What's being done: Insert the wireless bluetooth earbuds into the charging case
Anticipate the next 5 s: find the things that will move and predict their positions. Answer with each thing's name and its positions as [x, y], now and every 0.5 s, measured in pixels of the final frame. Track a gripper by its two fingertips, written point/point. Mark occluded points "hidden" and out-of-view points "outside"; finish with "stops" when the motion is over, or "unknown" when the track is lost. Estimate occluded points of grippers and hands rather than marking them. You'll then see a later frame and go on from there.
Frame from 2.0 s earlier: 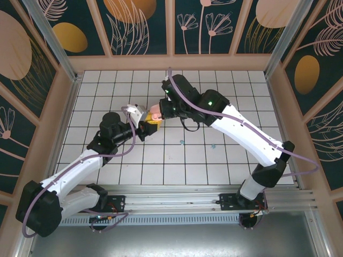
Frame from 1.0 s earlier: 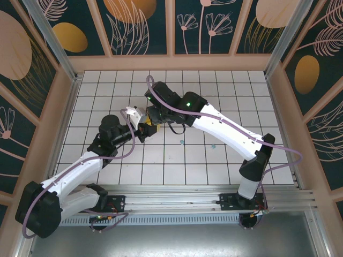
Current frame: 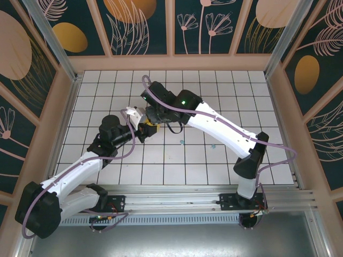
pink charging case: hidden hidden hidden [159, 112] [160, 112] [161, 112] [161, 112] [161, 112] [160, 111] [154, 112] [147, 117]
robot's left gripper: [156, 117]/[159, 122] [156, 117]/[159, 122] [156, 118]/[159, 122] [157, 115]/[160, 120] [158, 115]/[162, 119] [159, 113]/[162, 117] [160, 113]/[163, 118] [160, 112]/[163, 117] [152, 107]/[162, 117] [128, 110]/[144, 118] [121, 118]/[138, 124]
robot's right gripper: [153, 115]/[158, 114] [152, 114]/[158, 113] [163, 98]/[168, 98] [163, 98]/[167, 98] [170, 109]/[174, 109] [172, 106]/[181, 109] [165, 110]/[170, 114] [161, 111]/[163, 113] [165, 105]/[167, 108] [147, 111]/[150, 113] [136, 119]/[142, 121]

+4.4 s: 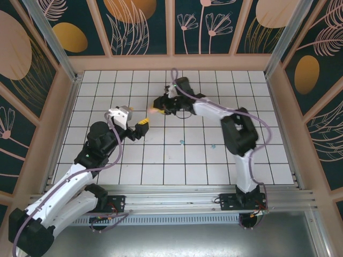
pink charging case: [155, 111] [148, 116] [141, 120] [139, 122] [139, 122] [139, 122] [139, 122] [139, 122] hidden hidden hidden
blue charging case: hidden hidden [178, 104] [178, 104] [179, 105] [180, 106] [180, 107] hidden [175, 102] [171, 113] [169, 123]
robot's left gripper: [133, 109]/[148, 118] [121, 117]/[138, 124] [123, 120]/[140, 126] [132, 117]/[148, 124] [146, 116]/[159, 125] [147, 113]/[161, 123] [147, 113]/[161, 122] [147, 113]/[161, 122] [147, 109]/[159, 124] [155, 114]/[163, 132] [158, 119]/[164, 137]
robot's right gripper: [153, 107]/[155, 109] [137, 119]/[140, 120] [146, 112]/[154, 113] [176, 98]/[185, 97] [173, 106]/[182, 103] [174, 106]/[181, 103] [174, 110]/[183, 106] [180, 111]/[185, 108] [179, 107]/[184, 103] [170, 120]/[173, 113] [171, 129]/[173, 121]

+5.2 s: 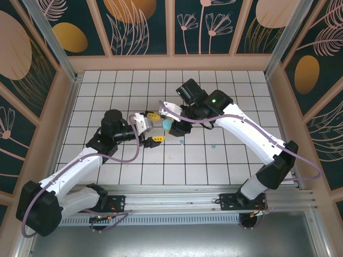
blue charging case: [169, 125] [169, 126] [169, 126] [168, 123] [166, 118] [167, 118] [166, 116] [165, 115] stops
robot's left gripper: [161, 119]/[165, 136] [166, 122]/[167, 133] [166, 125]/[167, 132] [163, 122]/[164, 127] [161, 119]/[163, 123] [162, 119]/[163, 123] [162, 117]/[163, 122] [162, 117]/[163, 122] [162, 119]/[163, 123] [159, 117]/[161, 122] [158, 116]/[160, 120]
robot's right gripper: [171, 131]/[172, 124] [170, 133]/[172, 125] [171, 134]/[172, 126] [175, 129]/[179, 114] [176, 112]/[186, 99] [169, 125]/[176, 109] [168, 122]/[176, 108] [170, 118]/[177, 106] [170, 113]/[178, 103] [169, 110]/[177, 102] [174, 106]/[183, 99]

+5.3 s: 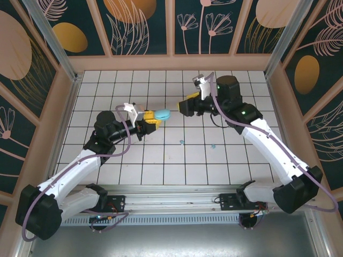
robot's right gripper: [177, 104]/[186, 99] [166, 119]/[174, 109] [168, 109]/[178, 101] [170, 107]/[180, 99] [170, 110]/[179, 102] [164, 120]/[173, 109] [170, 110]/[180, 101] [169, 111]/[178, 103] [169, 113]/[177, 104] [169, 112]/[177, 103] [171, 110]/[180, 101]

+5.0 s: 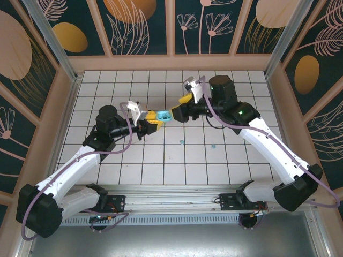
robot's right gripper: [171, 110]/[180, 101] [193, 104]/[206, 101] [174, 125]/[185, 115] [166, 122]/[177, 109] [171, 112]/[182, 101] [173, 110]/[182, 103] [171, 111]/[179, 106] [171, 112]/[179, 106] [172, 111]/[180, 105] [174, 110]/[182, 103] [194, 100]/[206, 99]

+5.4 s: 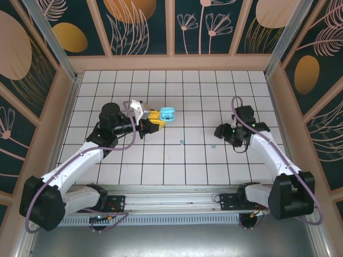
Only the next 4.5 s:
robot's right gripper: [217, 134]/[226, 139] [217, 139]/[223, 143] [212, 143]/[218, 147] [211, 145]/[217, 148] [211, 146]/[214, 147] [212, 136]/[213, 136] [198, 107]/[200, 107] [176, 109]/[178, 109] [173, 112]/[175, 111] [172, 111]/[174, 110]

